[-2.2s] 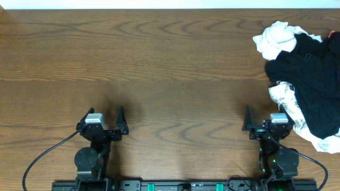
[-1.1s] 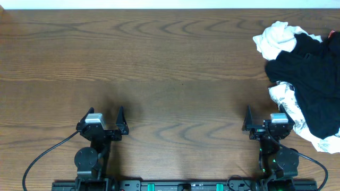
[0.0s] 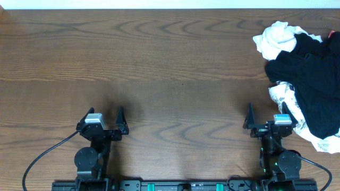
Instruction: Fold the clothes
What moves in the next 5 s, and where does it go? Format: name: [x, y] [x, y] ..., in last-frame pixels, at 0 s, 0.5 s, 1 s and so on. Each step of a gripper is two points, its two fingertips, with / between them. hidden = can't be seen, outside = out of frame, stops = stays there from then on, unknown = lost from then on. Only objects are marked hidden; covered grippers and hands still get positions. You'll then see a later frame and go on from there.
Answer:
black t-shirt: [312, 86] [312, 86] [312, 86] [312, 86] [312, 86] [312, 86] [314, 86] [316, 86] [311, 85] [292, 80] [262, 75]
robot's left gripper: [94, 107]/[122, 107] [99, 109]/[124, 107] [95, 103]/[122, 99] stops
robot's right gripper: [250, 103]/[281, 102] [252, 104]/[283, 104] [252, 84]/[283, 83] [252, 70]/[283, 67] [277, 56]/[307, 56] [265, 69]/[289, 68] [270, 72]/[279, 72] [291, 53]/[291, 53] [284, 43]/[284, 43] [230, 41]/[230, 41] [194, 45]/[194, 45]

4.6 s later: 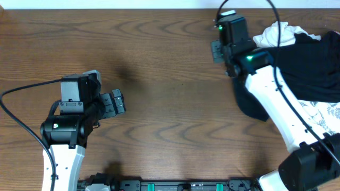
black t-shirt: [286, 79] [257, 74] [239, 73] [221, 71] [218, 71] [218, 71] [218, 71] [218, 71] [218, 71] [217, 72] [200, 78]
robot's left gripper: [95, 102]/[122, 97] [95, 102]/[122, 97] [95, 102]/[122, 97] [95, 102]/[122, 97] [107, 90]/[134, 87] [152, 92]/[175, 90] [169, 98]/[189, 93] [175, 95]/[195, 90] [181, 95]/[188, 93] [180, 98]/[181, 98] [144, 94]/[144, 94]
robot's right gripper: [223, 41]/[223, 41] [187, 44]/[187, 44] [167, 40]/[167, 40] [153, 36]/[175, 30] [206, 37]/[234, 32] [269, 41]/[301, 44] [271, 43]/[302, 48] [270, 45]/[301, 50] [271, 46]/[301, 51] stops

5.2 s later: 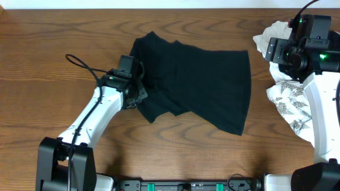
black t-shirt: [195, 82] [192, 83] [192, 83] [192, 83] [191, 83] [189, 80] stops
robot's left gripper: [136, 98]/[137, 98] [131, 102]/[132, 102] [131, 102]/[132, 102] [131, 103]/[132, 103] [131, 105]/[131, 104] [131, 105]/[131, 104] [130, 106]/[131, 105] [121, 108]/[135, 103] [111, 107]/[129, 103] [121, 113]/[138, 110] [129, 119]/[144, 117]
robot's right gripper: [270, 47]/[297, 51] [261, 50]/[268, 50] [232, 63]/[232, 63] [229, 65]/[229, 65] [231, 60]/[231, 60] [232, 48]/[232, 48] [229, 45]/[237, 45] [229, 41]/[250, 40] [259, 73]/[287, 79] [243, 96]/[266, 103] [236, 103]/[256, 109]

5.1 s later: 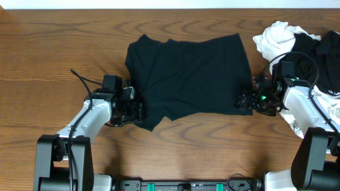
robot's left gripper: [130, 119]/[145, 117] [130, 125]/[146, 121] [132, 121]/[145, 116] [138, 121]/[139, 121] [138, 121]/[139, 121] [138, 121]/[139, 121] [138, 121]/[139, 121] [138, 121]/[139, 121] [138, 121]/[139, 121] [133, 113]/[134, 113] [128, 115]/[128, 115]
robot's right gripper: [236, 104]/[256, 110] [236, 105]/[255, 110] [236, 105]/[254, 110] [236, 104]/[254, 109] [236, 104]/[254, 109] [241, 105]/[259, 111] [244, 104]/[256, 108] [248, 107]/[248, 107] [246, 108]/[246, 108] [250, 101]/[250, 101] [251, 106]/[251, 106]

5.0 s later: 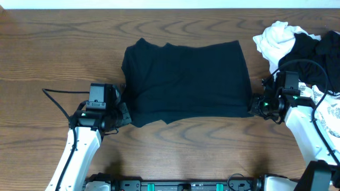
black t-shirt: [185, 82] [185, 86] [185, 92] [185, 95] [185, 95] [185, 95] [186, 95] [186, 95] [186, 91] [185, 84] [185, 81]
robot's left gripper: [128, 116]/[128, 116] [126, 118]/[127, 118] [123, 119]/[124, 119] [118, 124]/[125, 121] [119, 136]/[131, 130] [125, 138]/[137, 131] [134, 134]/[134, 134] [133, 130]/[134, 129] [129, 118]/[129, 118] [127, 105]/[127, 105] [125, 97]/[125, 97]
robot's right gripper: [251, 106]/[251, 106] [253, 110]/[253, 110] [254, 116]/[254, 116] [255, 113]/[255, 113] [255, 113]/[255, 113] [255, 112]/[255, 112] [255, 112]/[255, 112] [255, 112]/[255, 112] [255, 108]/[255, 108] [255, 102]/[255, 102] [253, 97]/[253, 97]

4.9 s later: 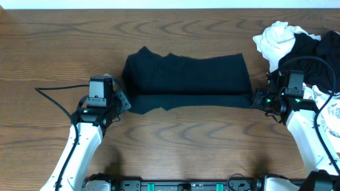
robot's left gripper: [124, 99]/[125, 99] [127, 94]/[127, 94] [123, 93]/[131, 88] [122, 99]/[134, 96] [132, 106]/[145, 108] [134, 103]/[147, 105] [144, 105]/[144, 105] [146, 92]/[147, 92] stops
robot's right gripper: [253, 98]/[253, 98] [253, 91]/[253, 91] [246, 90]/[253, 93] [246, 89]/[253, 90] [238, 96]/[248, 94] [240, 96]/[249, 94] [242, 96]/[247, 95] [242, 100]/[247, 99] [243, 102]/[247, 103] [243, 103]/[247, 105] [243, 100]/[246, 101]

